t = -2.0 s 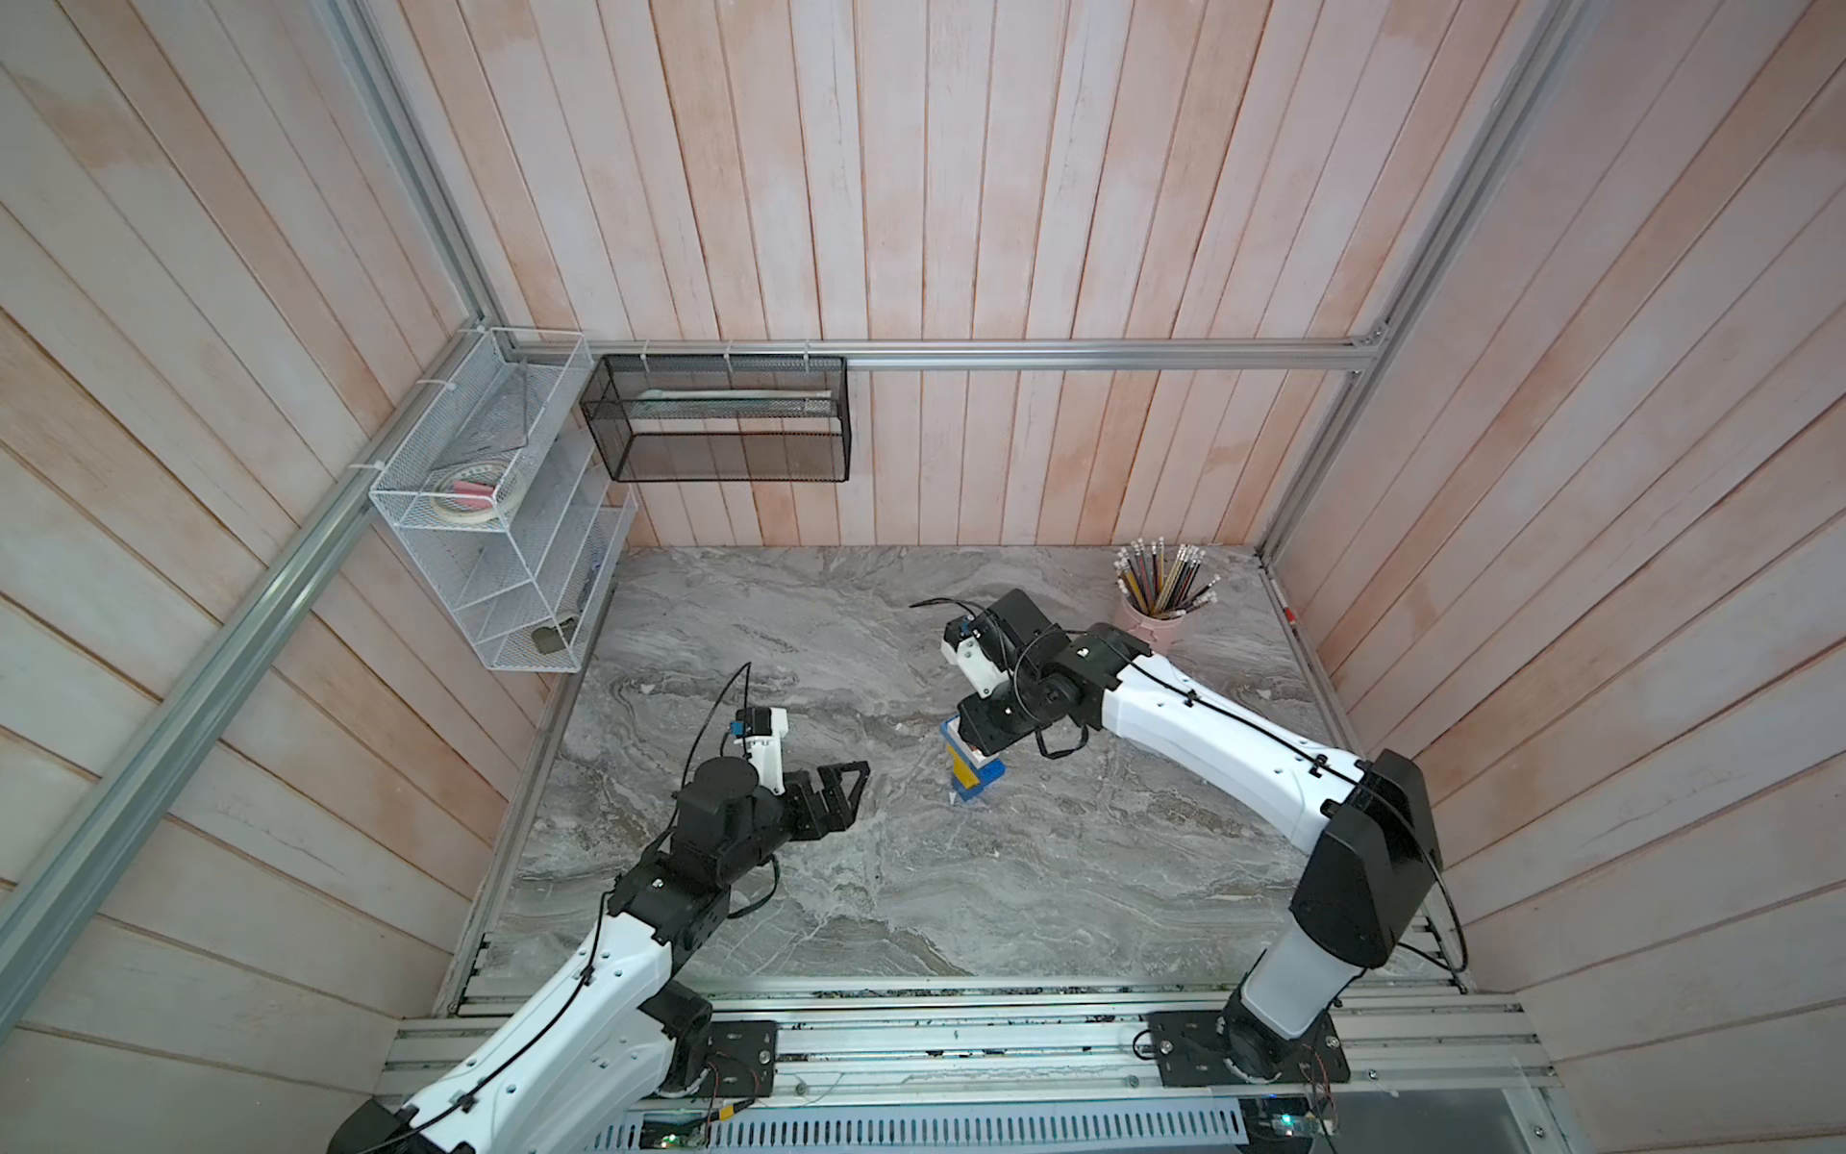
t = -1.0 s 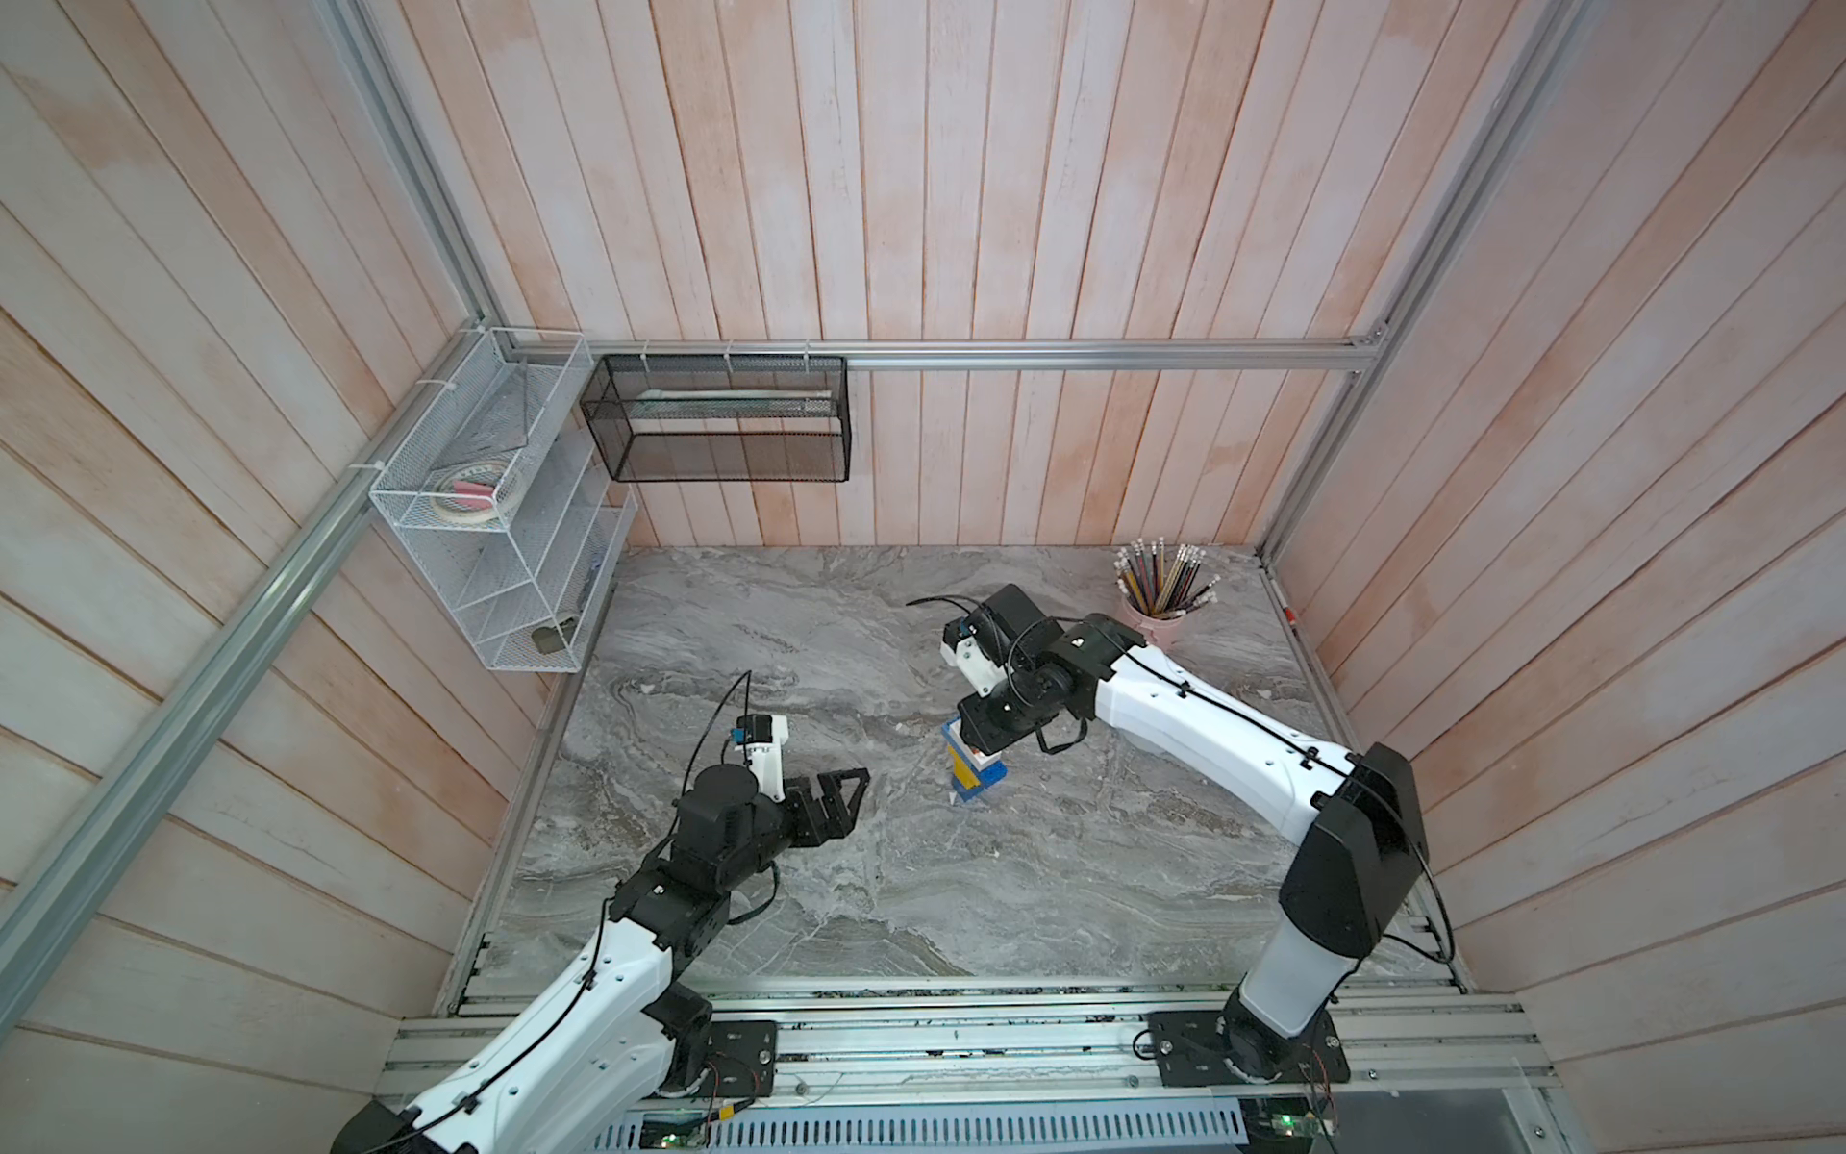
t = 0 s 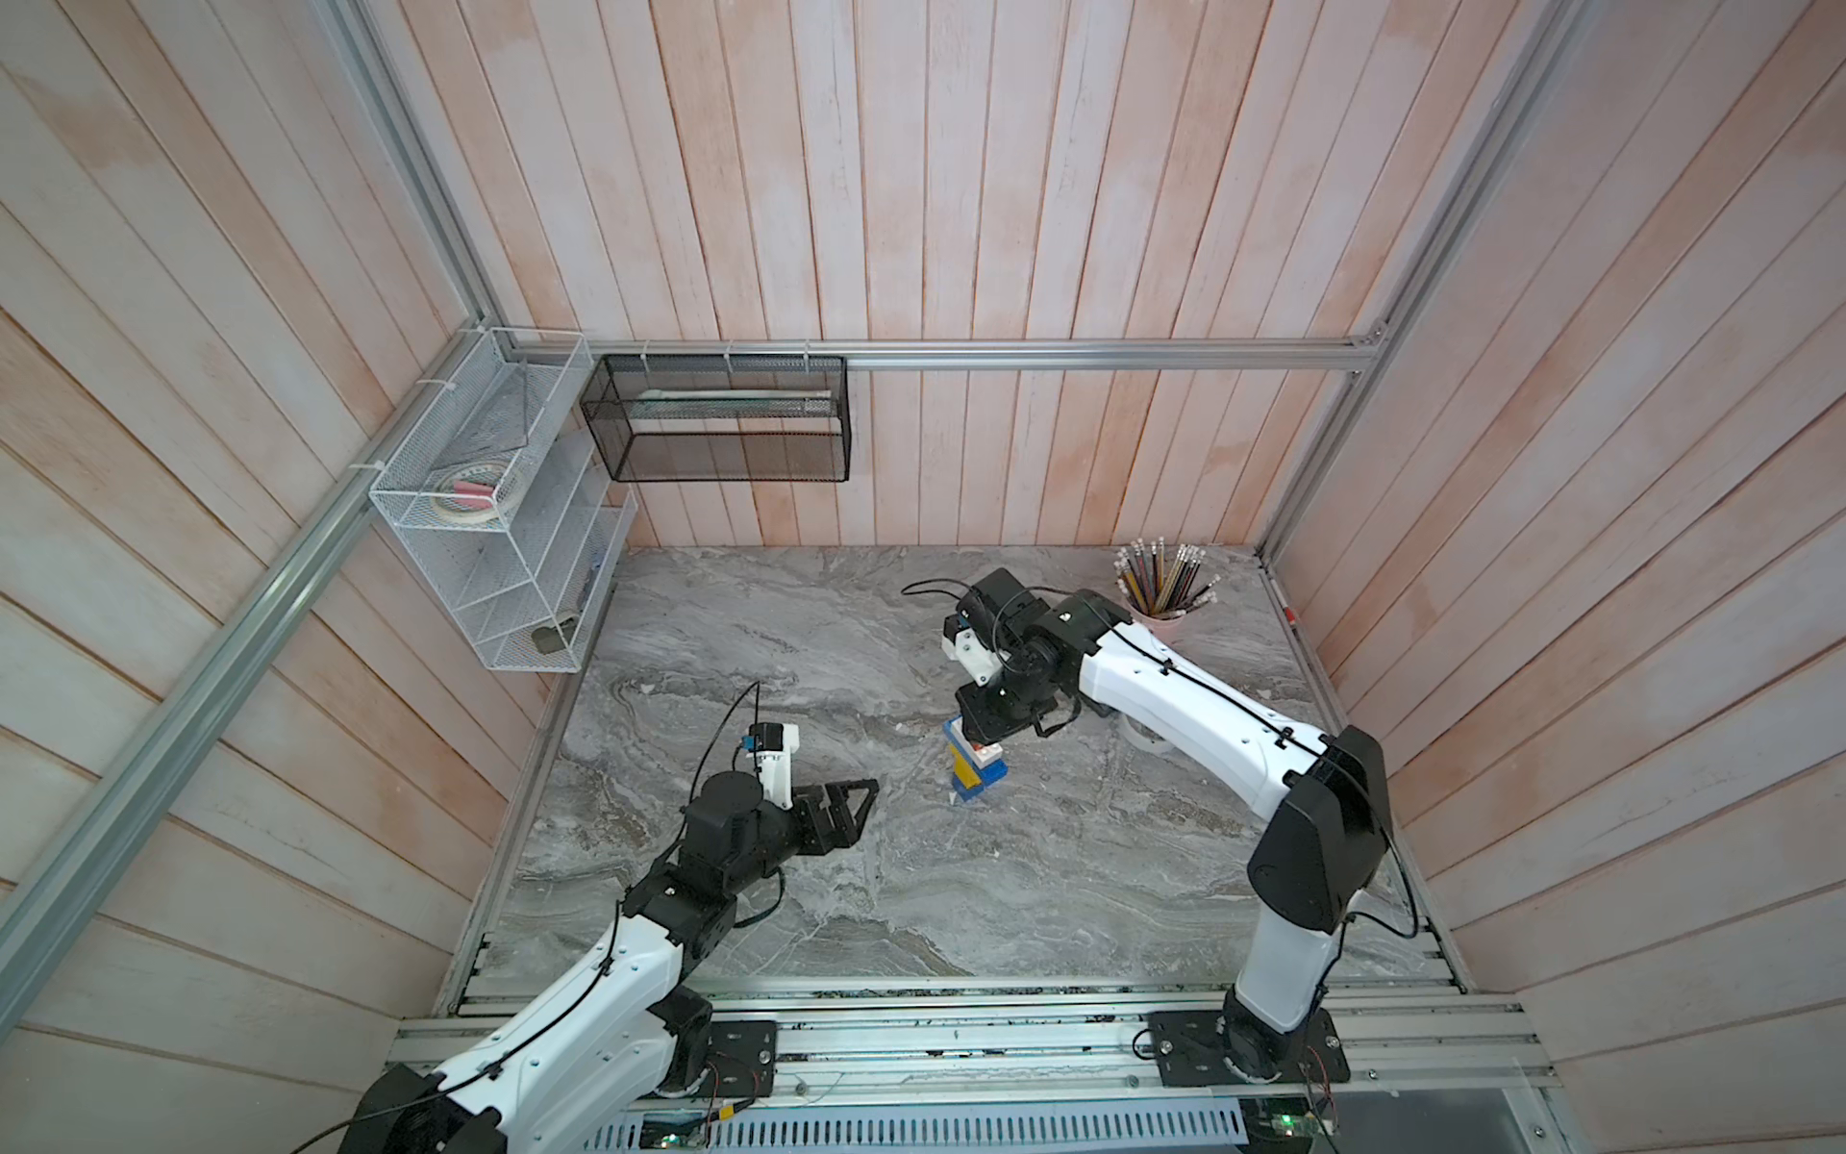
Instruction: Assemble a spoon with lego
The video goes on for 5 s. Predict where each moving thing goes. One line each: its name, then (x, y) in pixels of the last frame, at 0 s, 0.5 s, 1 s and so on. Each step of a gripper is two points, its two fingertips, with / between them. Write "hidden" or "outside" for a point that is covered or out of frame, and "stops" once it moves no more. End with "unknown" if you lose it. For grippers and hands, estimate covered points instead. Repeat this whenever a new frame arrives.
small red lego brick: (981, 741) (978, 740) (976, 739) (971, 732) (966, 724) (1099, 753) (1079, 840) (1076, 837) hidden hidden hidden
robot's right gripper: (969, 737)/(989, 728) (964, 739)/(983, 729) (960, 735)/(980, 725) (962, 734)/(983, 725) (957, 705)/(979, 695) (1082, 746)/(1105, 743) (1062, 832)/(1083, 829) (1047, 832)/(1084, 827) (1059, 840)/(1089, 837) (1061, 835)/(1084, 832) (1047, 766)/(1071, 763)

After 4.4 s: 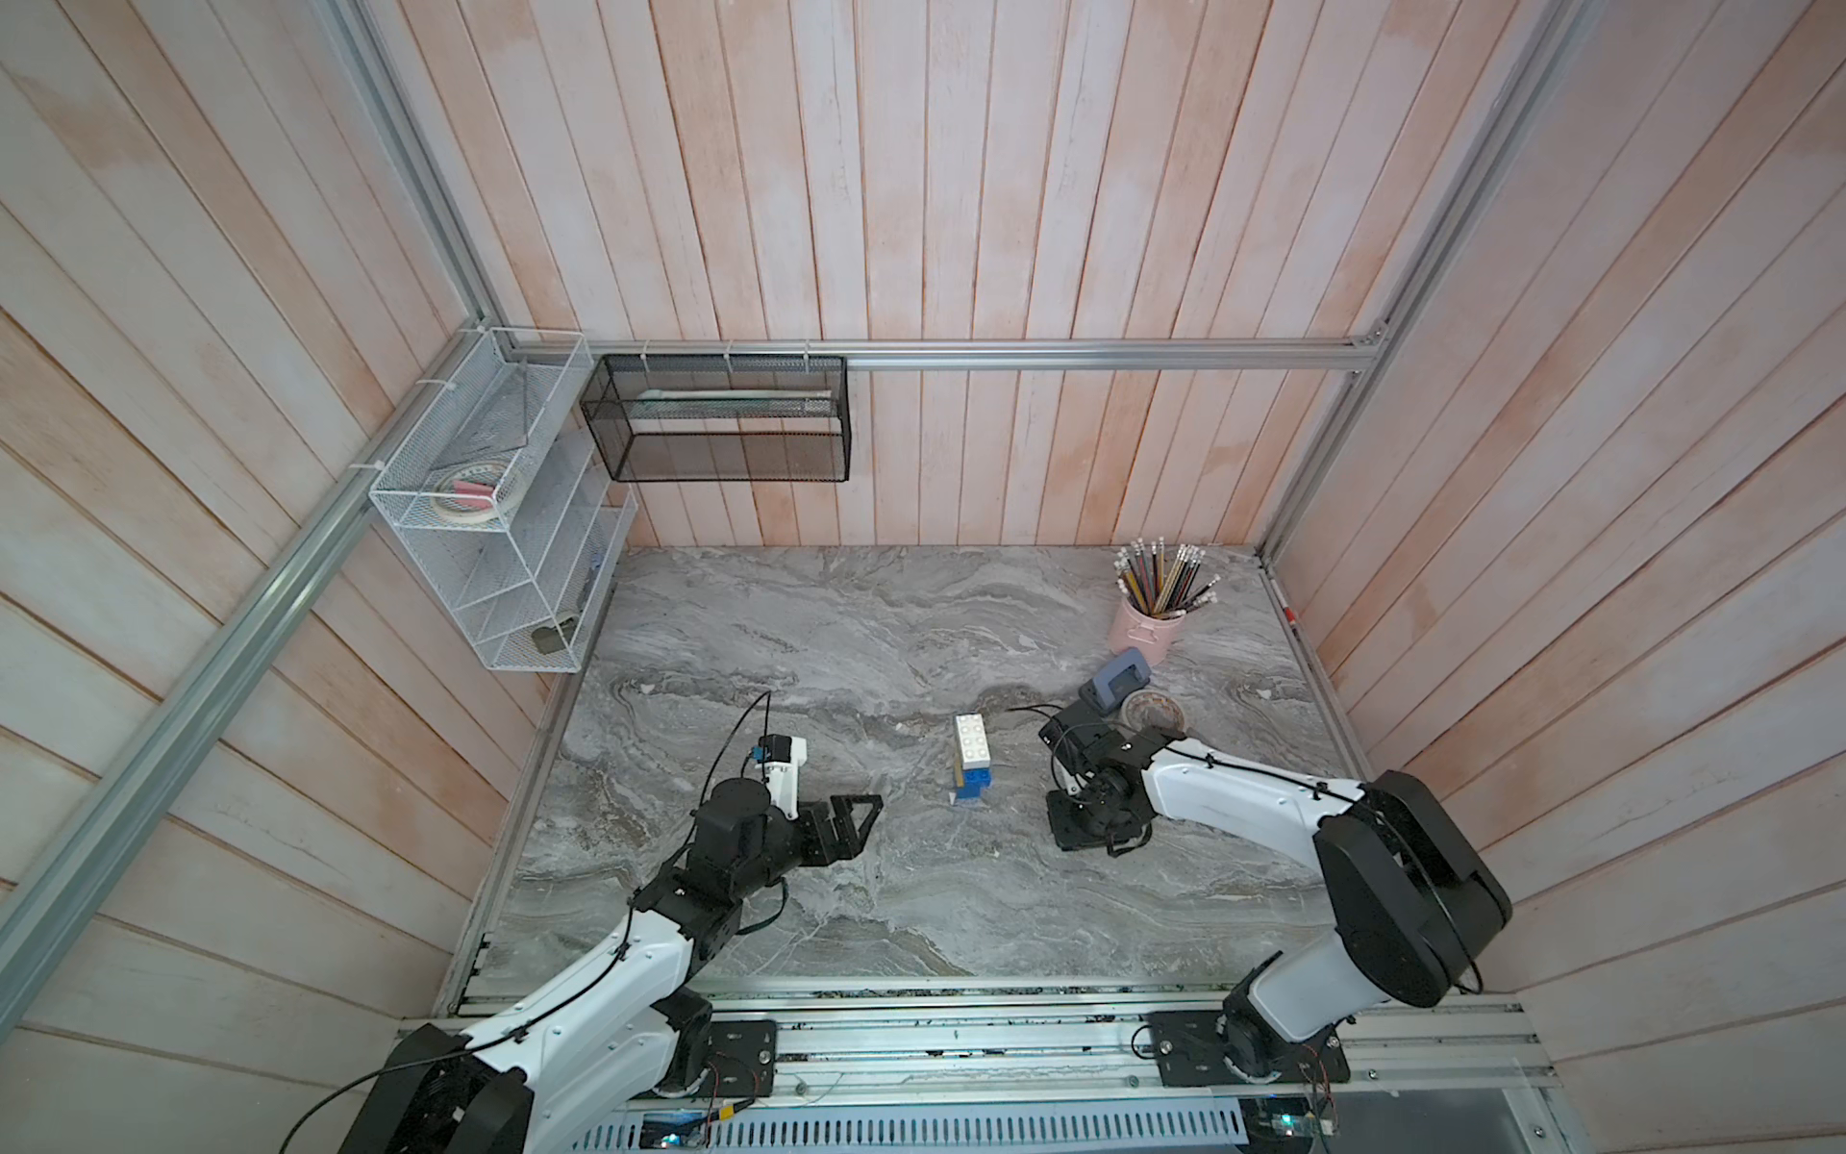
robot's right gripper: (1060, 836)/(1085, 833) (1055, 805)/(1078, 801) (978, 718)/(1003, 713) (963, 736)/(987, 729) stops

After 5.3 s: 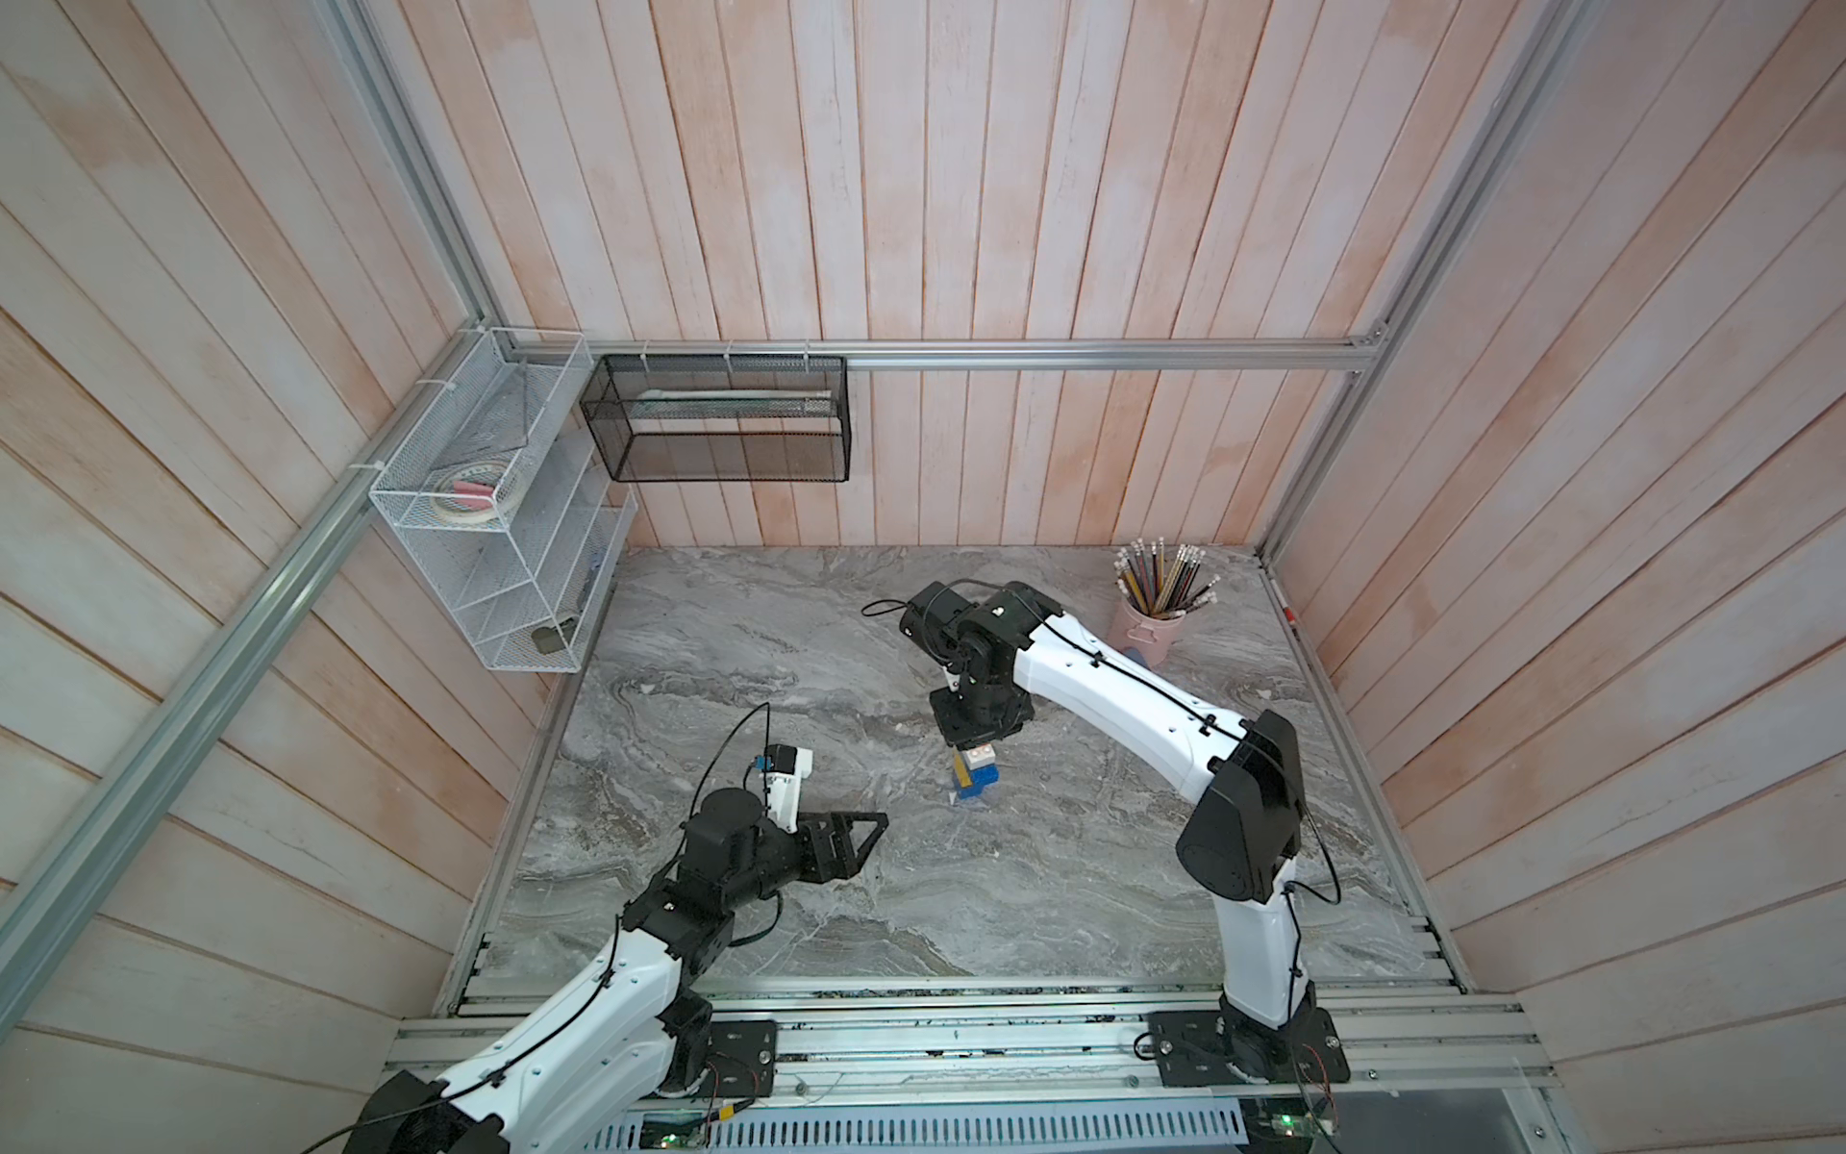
blue, yellow and white lego assembly: (972, 759) (972, 759) (974, 759) (978, 753) (946, 750) (906, 767) (894, 783) (891, 790) (897, 796) (912, 799) (912, 799)
small red lego brick: hidden hidden hidden hidden (995, 730) (963, 756) (947, 772) (949, 782) (955, 790) stops
robot's left gripper: (839, 819)/(886, 820) (838, 818)/(885, 819) (835, 819)/(884, 819) (834, 804)/(883, 804) (822, 774)/(875, 775) (784, 749)/(844, 749) (781, 757)/(844, 753) (781, 758)/(844, 756) (779, 758)/(842, 756) (786, 755)/(849, 751) (680, 746)/(743, 712)
robot's right gripper: (963, 747)/(986, 739) (962, 746)/(985, 738) (964, 738)/(987, 731) (974, 730)/(997, 725) (980, 735)/(996, 736) (955, 756)/(961, 763) (940, 768)/(944, 779) (941, 776)/(944, 790) (944, 778)/(952, 801) (989, 760)/(1012, 794) (1070, 696)/(1131, 704)

